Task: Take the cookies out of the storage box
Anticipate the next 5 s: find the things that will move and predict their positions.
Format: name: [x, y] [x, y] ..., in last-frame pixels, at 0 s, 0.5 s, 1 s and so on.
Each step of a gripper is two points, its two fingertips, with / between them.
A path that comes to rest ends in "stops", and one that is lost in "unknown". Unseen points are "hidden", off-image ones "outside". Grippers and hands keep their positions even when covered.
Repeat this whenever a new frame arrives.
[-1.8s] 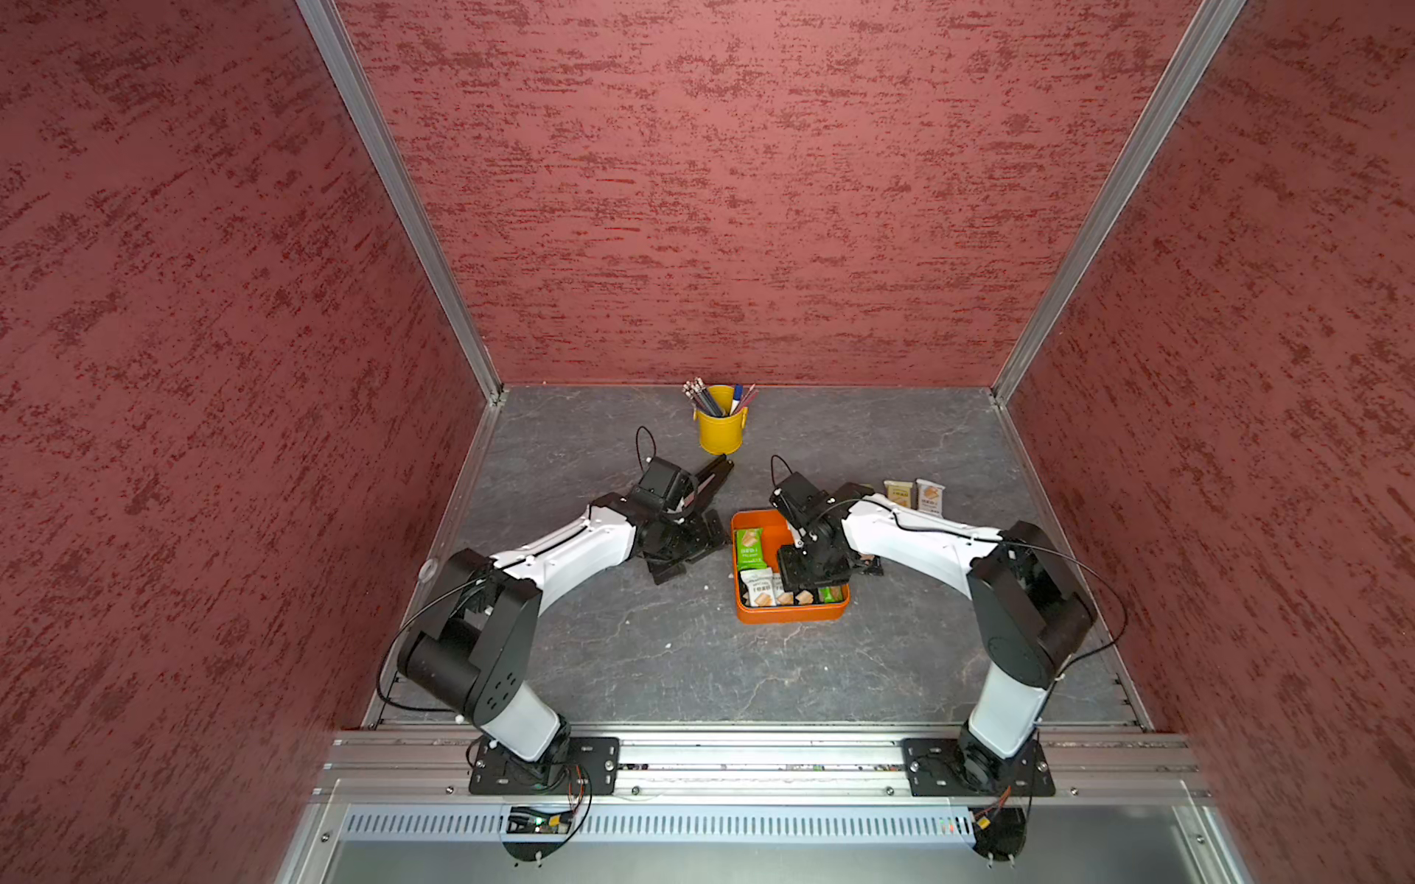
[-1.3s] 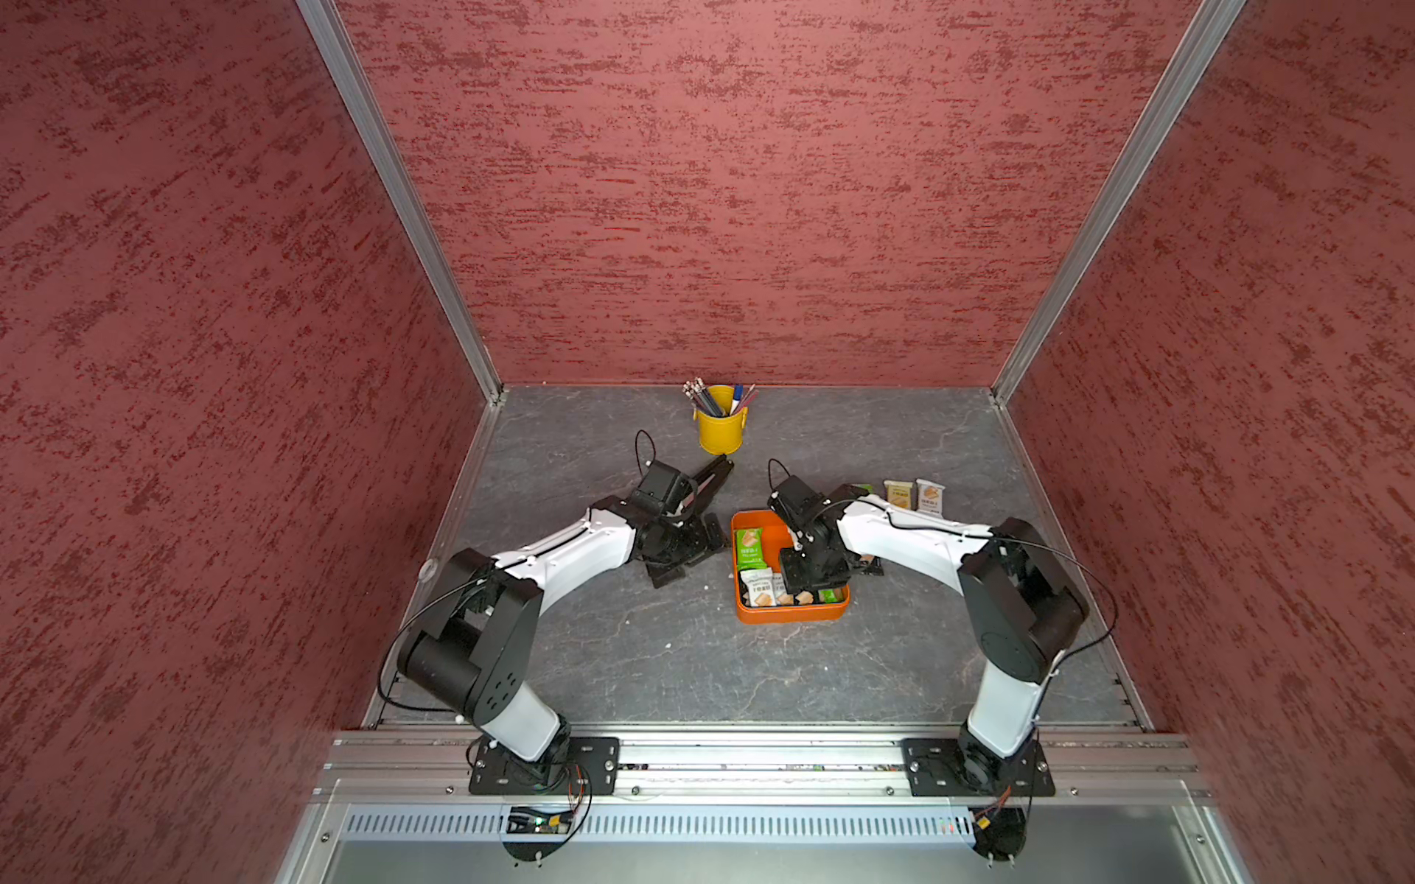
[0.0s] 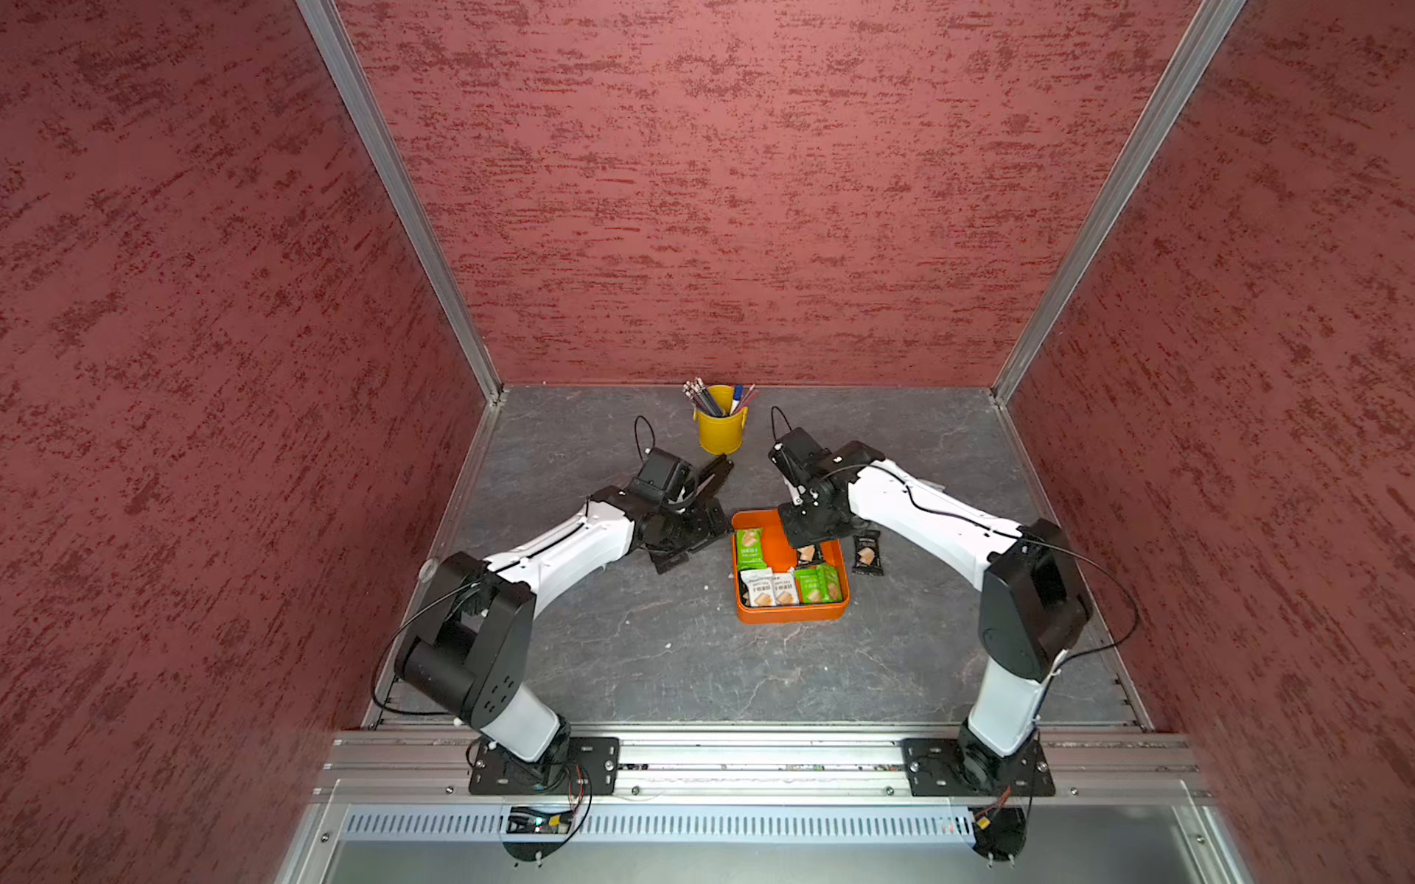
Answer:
black cookie packet: [807, 550] [871, 539] [903, 545] [898, 550] [898, 550] [898, 550] [898, 550] [898, 550] hidden hidden hidden
robot's left gripper: [689, 557]/[732, 531] [699, 544]/[742, 518] [703, 545]/[746, 520] [700, 551]/[743, 525] [698, 553]/[742, 528] [715, 561]/[762, 535] [702, 569]/[749, 538] [662, 561]/[706, 529] [651, 560]/[695, 529] stops
robot's right gripper: [795, 538]/[816, 533] [858, 528]/[880, 526] [894, 534]/[917, 536] [891, 542]/[912, 544] [885, 529]/[915, 535] [837, 533]/[865, 538] [800, 555]/[828, 556] [759, 577]/[788, 577] [741, 592]/[774, 590] stops

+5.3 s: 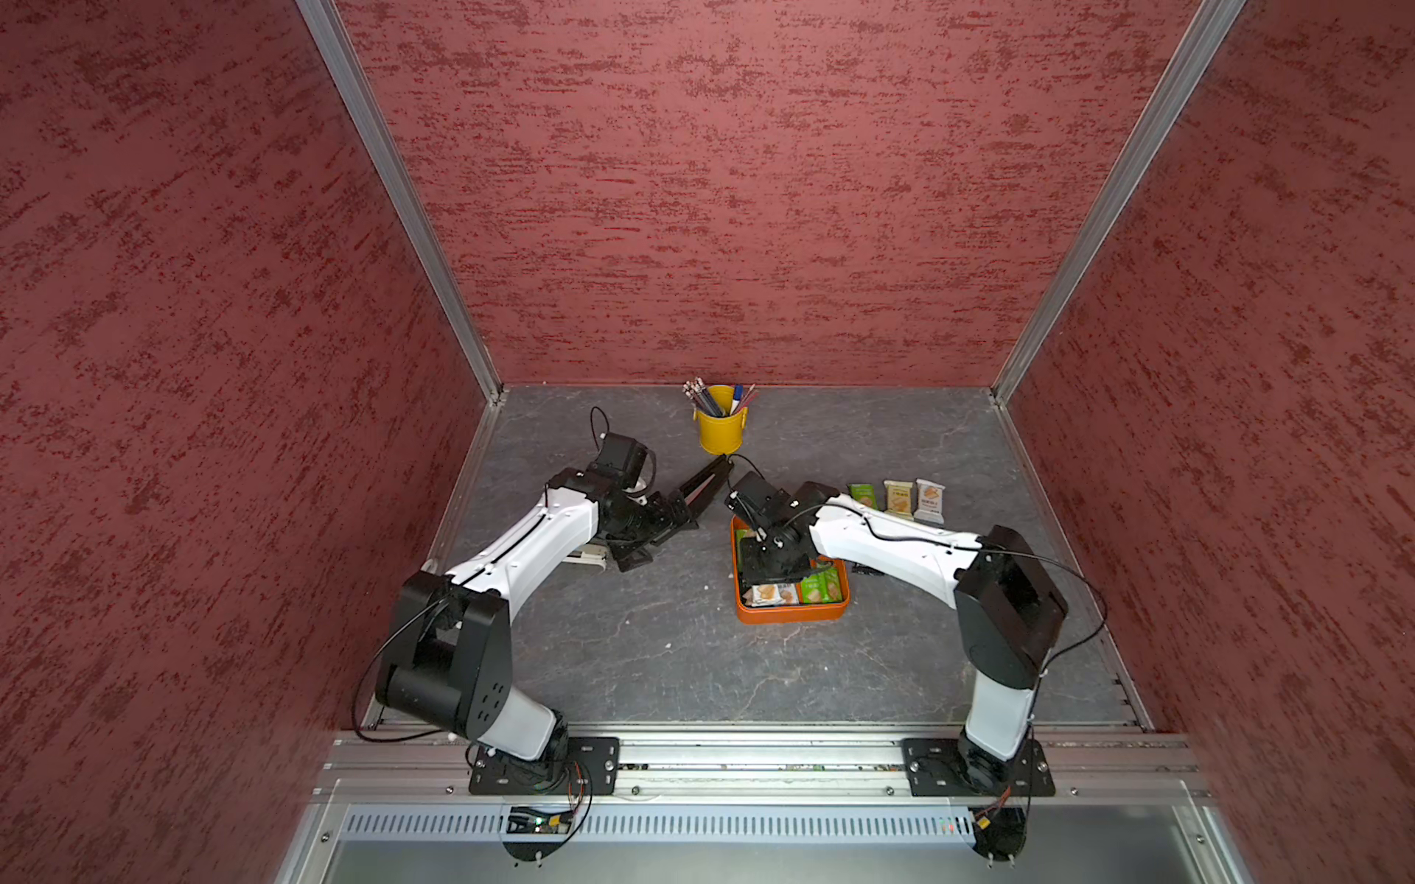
white cookie packet: [763, 588] [809, 561] [880, 548] [926, 545] [936, 549] [937, 550] hidden hidden [937, 550] stops
robot's left gripper: [653, 557]/[697, 527] [692, 539]/[736, 512] [715, 539]/[761, 513] [716, 542]/[762, 516] [712, 543]/[759, 517] [707, 544]/[755, 520] [698, 536]/[744, 513] [693, 537]/[738, 521] [728, 529]/[763, 524] [736, 528]/[780, 529] [727, 534]/[772, 536]
robot's right gripper: [751, 578]/[773, 576] [794, 548]/[817, 548] [880, 533]/[902, 536] [917, 533]/[938, 540] [926, 541]/[948, 549] [918, 539]/[949, 553] [858, 593]/[890, 602] [827, 599]/[860, 606] [834, 533]/[866, 540] [872, 517]/[902, 525] [880, 520]/[910, 528]

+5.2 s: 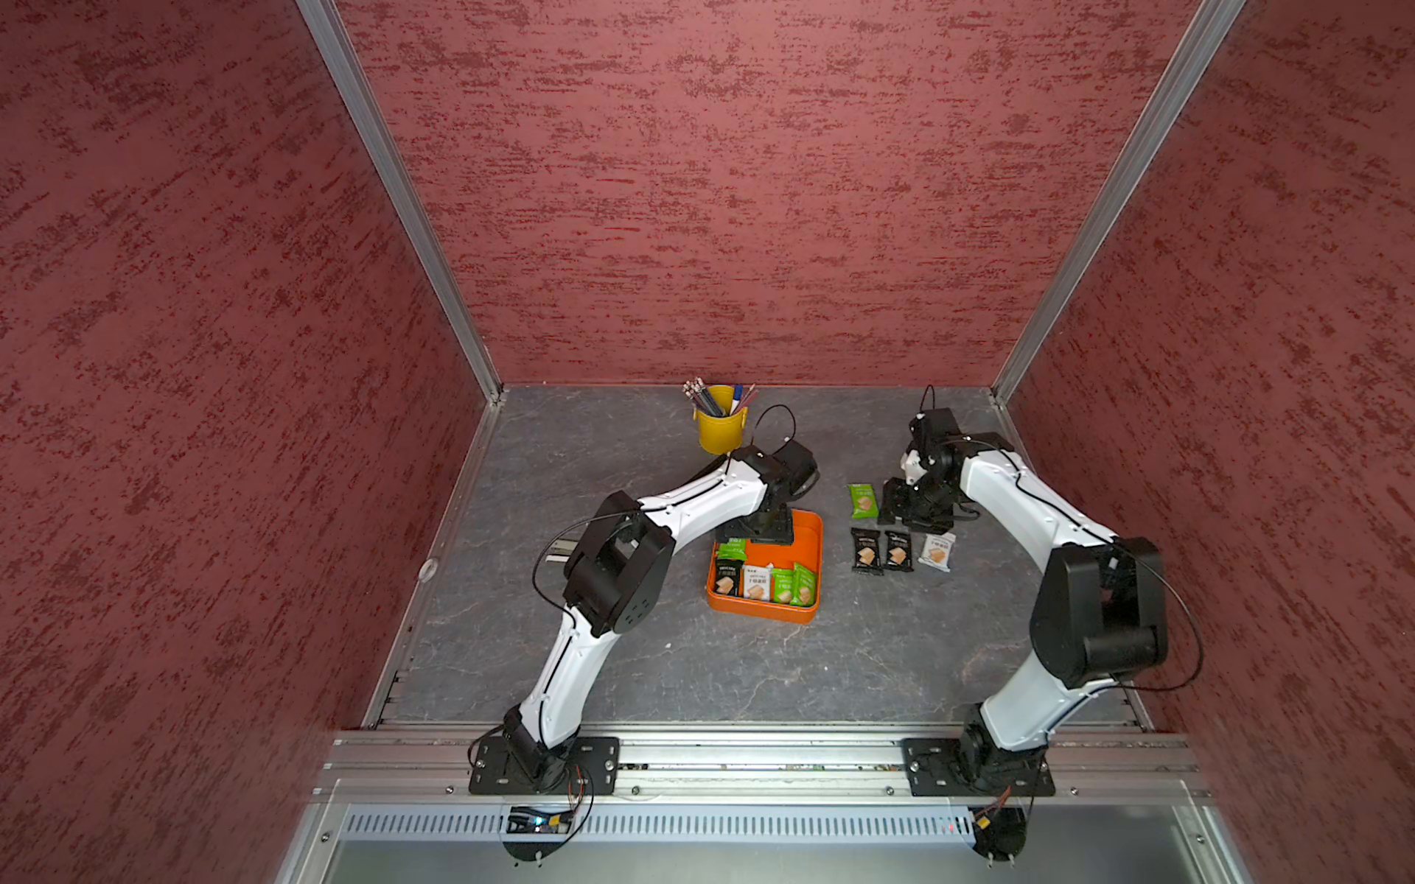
green cookie packet: [734, 541] [736, 544] [738, 544] [738, 544] [738, 544] [739, 544] [743, 541] [736, 531] [684, 524] [651, 531] [650, 535]
robot's left gripper: [730, 537]/[774, 539] [736, 544]/[781, 544] [729, 535]/[774, 532] [723, 527]/[766, 526] [724, 532]/[767, 532] [731, 535]/[758, 535] [736, 535]/[757, 536] [739, 519]/[762, 517] [662, 515]/[684, 508] [641, 523]/[662, 515] [636, 531]/[663, 524]
robot's right gripper: [880, 521]/[911, 528] [881, 521]/[911, 528] [880, 523]/[909, 531] [879, 525]/[909, 533] [877, 520]/[906, 528] [878, 519]/[907, 528] [876, 513]/[905, 522] [844, 499]/[868, 513] [811, 496]/[827, 516] stops

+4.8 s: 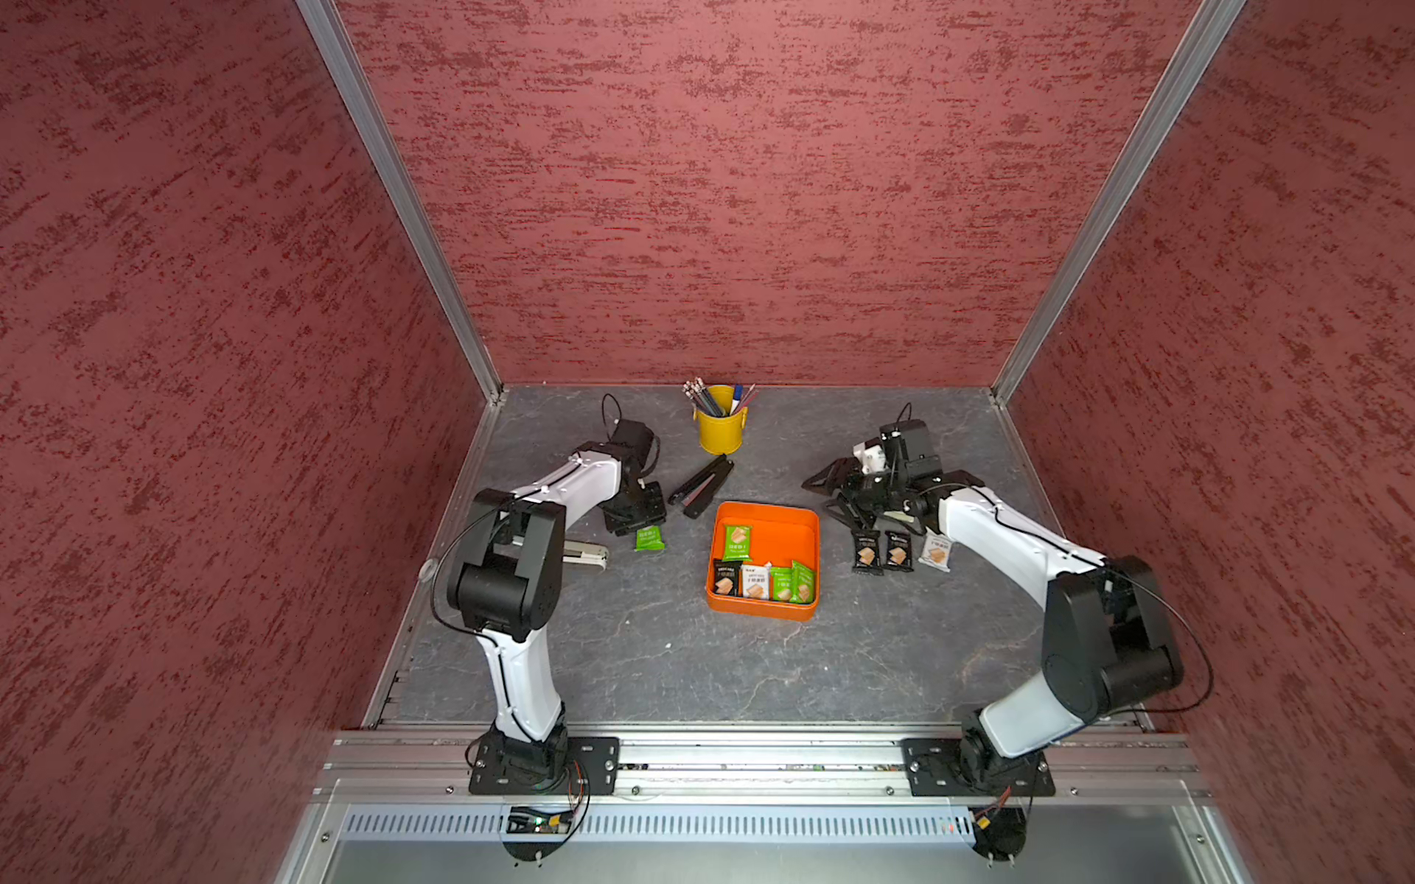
green cookie packet: [736, 541] [736, 541] [736, 541] [736, 541] [735, 543] [735, 544] [736, 544] [738, 545] [742, 546] [738, 508] [677, 540]
robot's left gripper: [638, 529]/[660, 523] [635, 534]/[672, 526] [687, 512]/[730, 507] [725, 524]/[767, 522] [725, 539]/[766, 538] [726, 543]/[766, 543] [722, 546]/[763, 546] [725, 548]/[754, 548] [732, 548]/[753, 548] [730, 505]/[751, 501] [655, 536]/[676, 529]
robot's right gripper: [804, 485]/[819, 506] [805, 486]/[822, 507] [810, 490]/[827, 510] [822, 489]/[838, 509] [835, 494]/[850, 514] [837, 498]/[853, 518] [838, 498]/[854, 518] [841, 499]/[857, 520] [844, 500]/[861, 521] [841, 494]/[855, 516] [804, 488]/[816, 510]

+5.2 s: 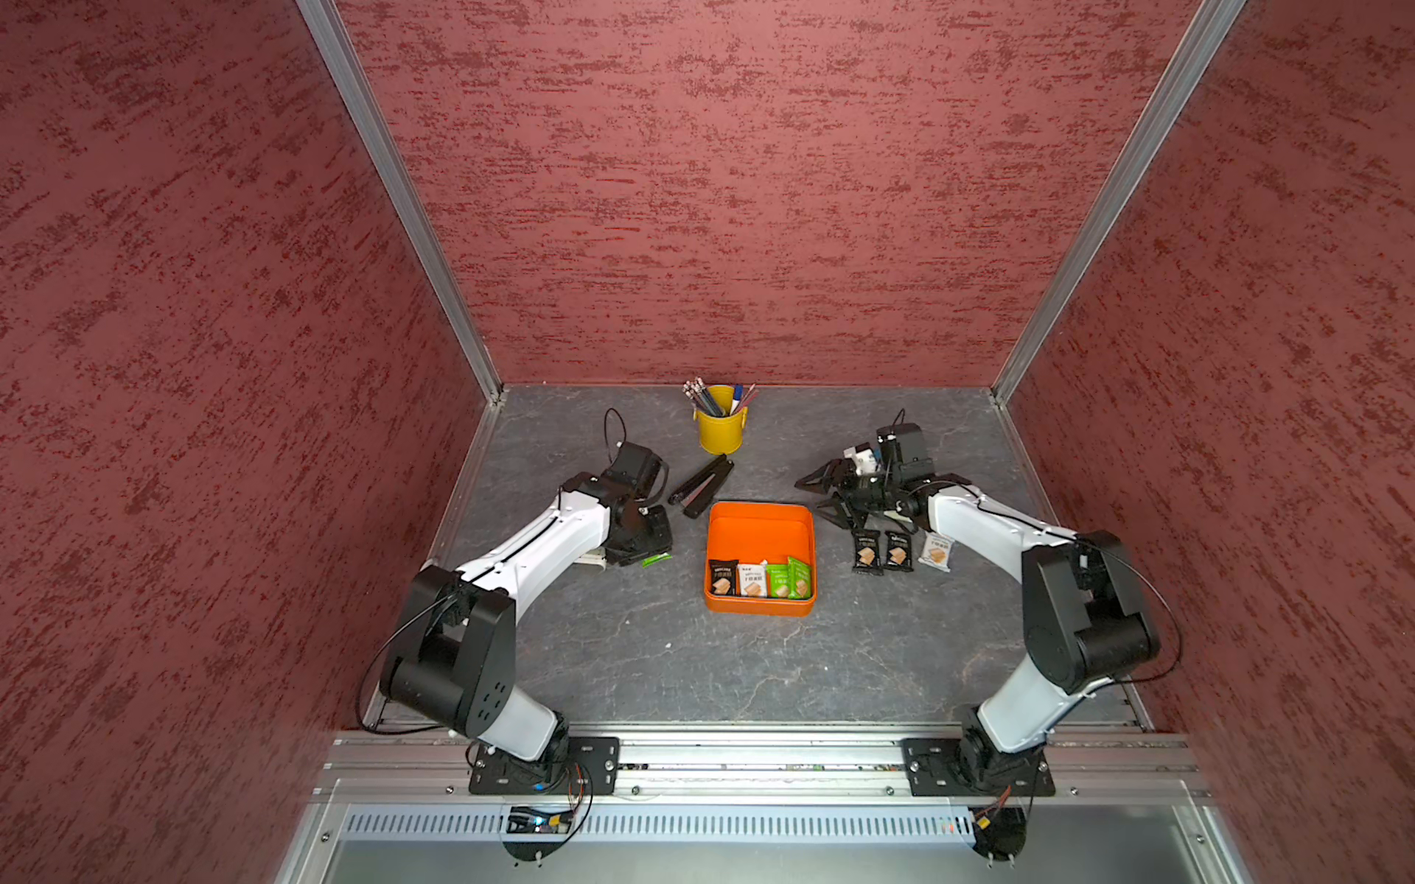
green cookie packet: [652, 552] [652, 571] [652, 586] [652, 586] [652, 586] [652, 586] [652, 586] [652, 586] [652, 586] [652, 586] hidden
robot's left gripper: [645, 554]/[666, 547] [642, 583]/[664, 579] [636, 588]/[667, 584] [663, 556]/[701, 550] [716, 560]/[754, 557] [720, 571]/[757, 567] [722, 576]/[759, 571] [719, 563]/[754, 557] [719, 569]/[756, 566] [742, 569]/[770, 567] [742, 576]/[770, 575]
robot's right gripper: [797, 484]/[809, 507] [792, 476]/[803, 499] [792, 482]/[805, 505] [797, 488]/[811, 509] [821, 489]/[833, 510] [835, 495]/[847, 517] [836, 501]/[847, 523] stops

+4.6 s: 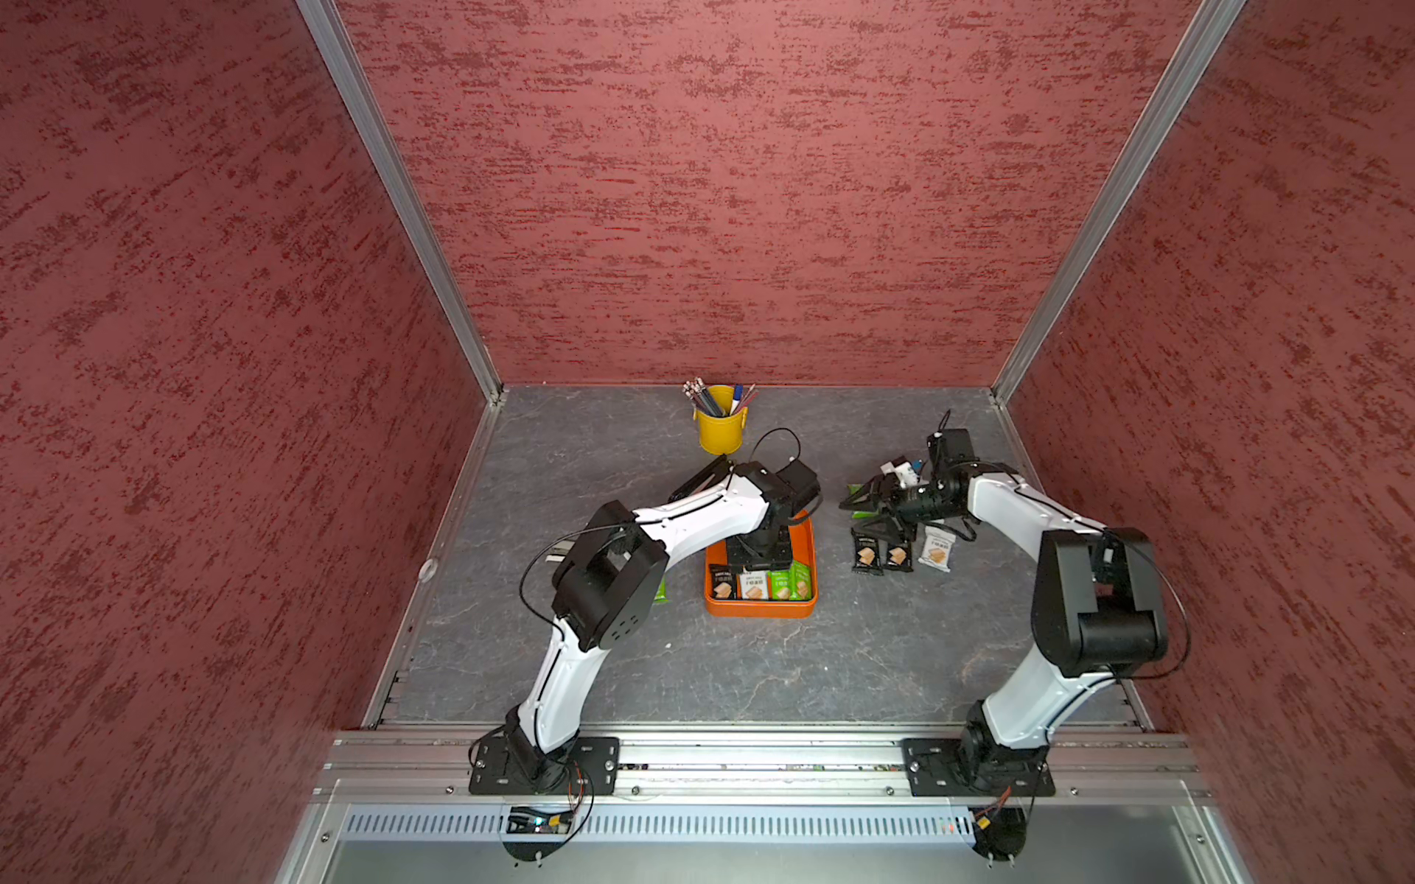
white cookie packet: [754, 583] [752, 583] [753, 583] [752, 580] [739, 561] [698, 569] [667, 605] [677, 605] stops
robot's left gripper: [743, 570]/[771, 568] [742, 577]/[770, 576] [736, 585]/[765, 585] [742, 583]/[764, 583] [733, 540]/[757, 536] [680, 550]/[705, 544] [651, 595]/[676, 592] [667, 595]/[691, 593] [666, 592]/[701, 589] [680, 556]/[717, 549] [725, 558]/[763, 552]
robot's right gripper: [842, 505]/[855, 527] [842, 507]/[856, 528] [842, 509]/[857, 530] [843, 506]/[858, 528] [845, 496]/[859, 519] [830, 491]/[843, 514] [803, 484]/[818, 507] [806, 488]/[822, 510] [809, 492]/[825, 514] [810, 493]/[827, 513] [835, 500]/[851, 520]

